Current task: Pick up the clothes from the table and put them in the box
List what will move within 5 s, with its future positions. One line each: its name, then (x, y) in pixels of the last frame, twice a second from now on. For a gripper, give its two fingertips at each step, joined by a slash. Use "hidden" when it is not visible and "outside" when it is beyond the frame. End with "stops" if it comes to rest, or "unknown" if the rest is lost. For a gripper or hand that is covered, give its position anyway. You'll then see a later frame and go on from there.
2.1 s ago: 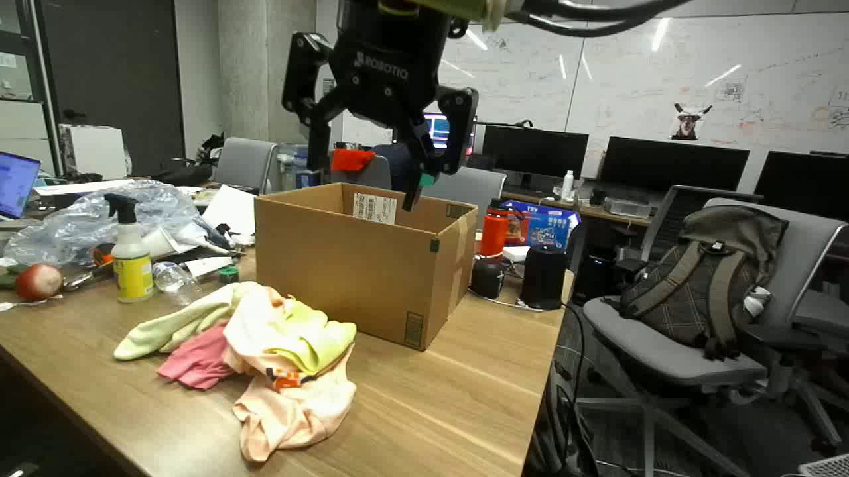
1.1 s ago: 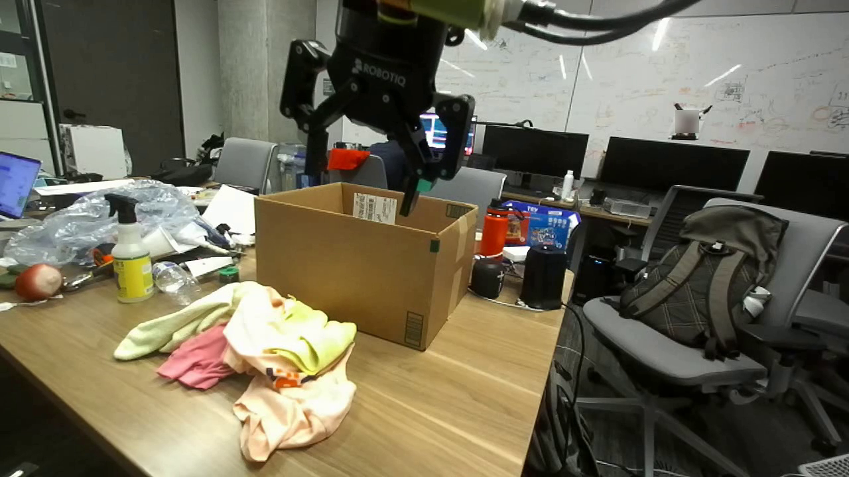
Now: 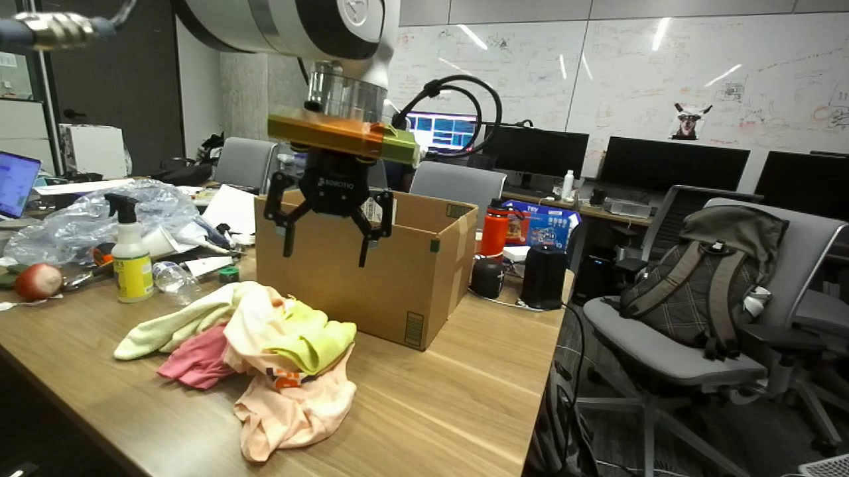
yellow cloth: (312, 337) (312, 337) (312, 337) (312, 337) (312, 337) (312, 338) (312, 339) (312, 340) (314, 340) (322, 316) (333, 281)
gripper: (359, 265)/(292, 256) (367, 271)/(308, 267) (343, 291)/(288, 286) (328, 307)/(276, 302) (344, 324)/(294, 319) (337, 341)/(288, 334) (326, 346)/(277, 340) (338, 343)/(293, 338) (329, 342)/(310, 340) (329, 321)/(324, 321) (345, 275)/(340, 274)

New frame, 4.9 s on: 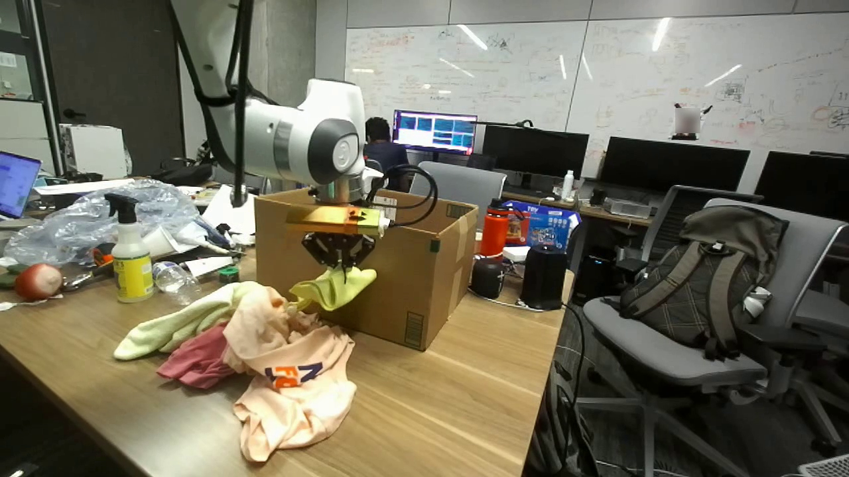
yellow cloth: (332, 289) (346, 228) (356, 175) (352, 171) (348, 185) (368, 199) (390, 225) hidden hidden hidden hidden
gripper: (342, 283)/(338, 282) (367, 211)/(362, 211) (376, 155)/(371, 157) (371, 148)/(367, 149) (366, 165)/(362, 167) (381, 189)/(378, 190) (398, 196)/(381, 204) (402, 188)/(366, 203) (402, 190)/(359, 204) (381, 220)/(328, 227) (323, 266)/(262, 259)

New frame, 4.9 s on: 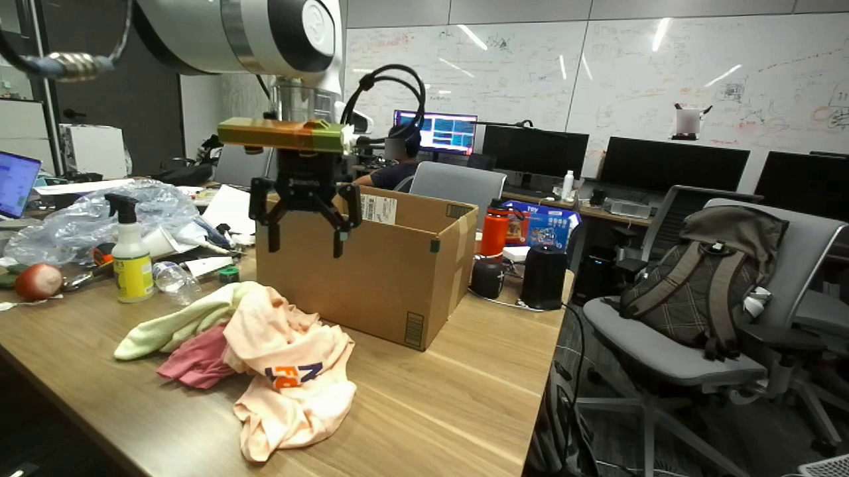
peach printed shirt: (288, 372) (288, 372) (288, 372) (288, 372) (288, 372) (288, 372) (288, 373) (289, 375) (296, 374) (302, 374) (323, 347)
gripper: (337, 255)/(278, 252) (288, 289)/(225, 280) (255, 314)/(189, 309) (271, 324)/(210, 326) (291, 329)/(235, 332) (296, 333)/(242, 336) (305, 351)/(252, 356) (305, 368)/(253, 372) (301, 379)/(264, 382) (301, 373)/(294, 373) (338, 316)/(335, 316)

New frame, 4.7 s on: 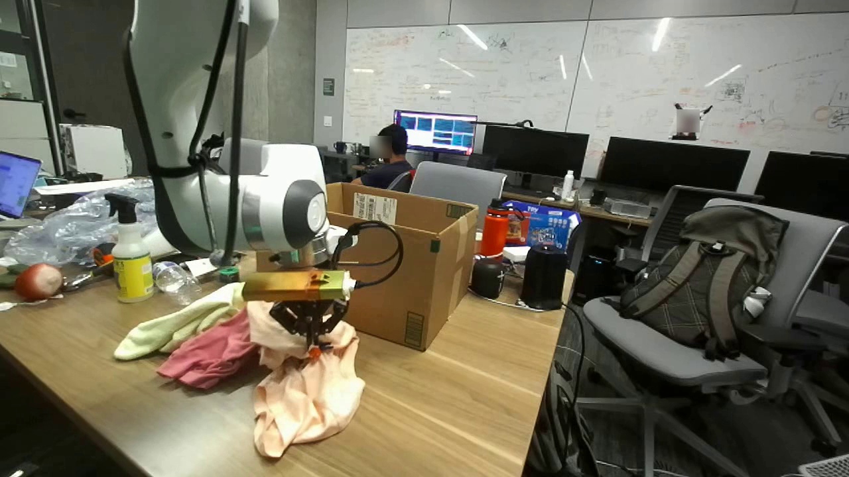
peach printed shirt: (305, 374) (339, 323) (373, 273) (371, 220) (369, 166) (368, 120) (375, 163) (381, 197) hidden hidden hidden
gripper: (315, 351)/(312, 351) (358, 282)/(355, 282) (388, 197)/(385, 197) (394, 120)/(391, 121) (382, 67)/(379, 69) (388, 31)/(385, 32) (393, 56)/(390, 57) (406, 84)/(386, 91) (427, 96)/(387, 109) (413, 140)/(365, 149) (377, 184)/(320, 187)

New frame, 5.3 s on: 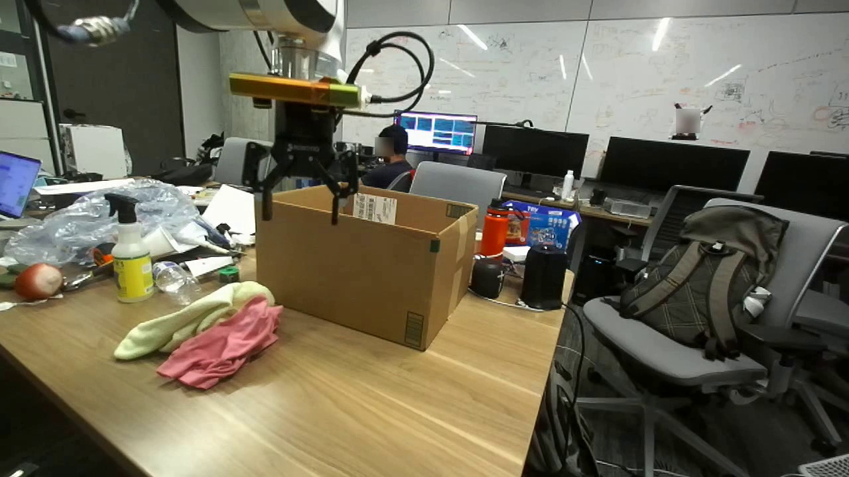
gripper: (334, 223)/(272, 221) (278, 265)/(210, 260) (259, 280)/(195, 279) (251, 297)/(189, 300) (259, 303)/(203, 306) (263, 309)/(209, 313) (246, 327)/(191, 333) (243, 323)/(189, 330) (263, 324)/(214, 334) (265, 344)/(216, 357) (266, 349)/(216, 364)

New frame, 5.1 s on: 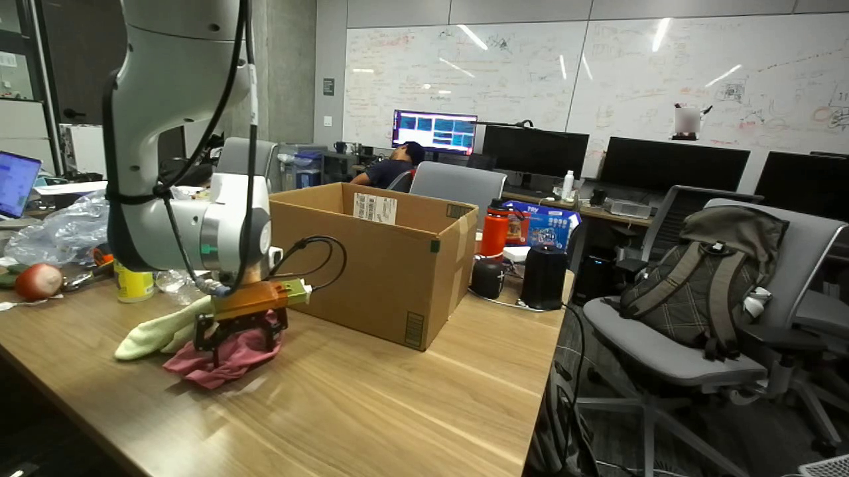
pink cloth: (225, 351) (233, 351) (244, 346) (284, 305) (318, 248) (325, 201) (332, 182) (348, 178) (357, 176) hidden hidden
gripper: (267, 350)/(217, 364) (268, 358)/(236, 368) (272, 352)/(265, 354) (314, 297)/(309, 299) (355, 225)/(350, 227) (362, 170)/(356, 172) (351, 147)/(346, 149) (371, 149)/(367, 151) (389, 160)/(385, 162) (401, 169)/(379, 179) (402, 168)/(367, 185)

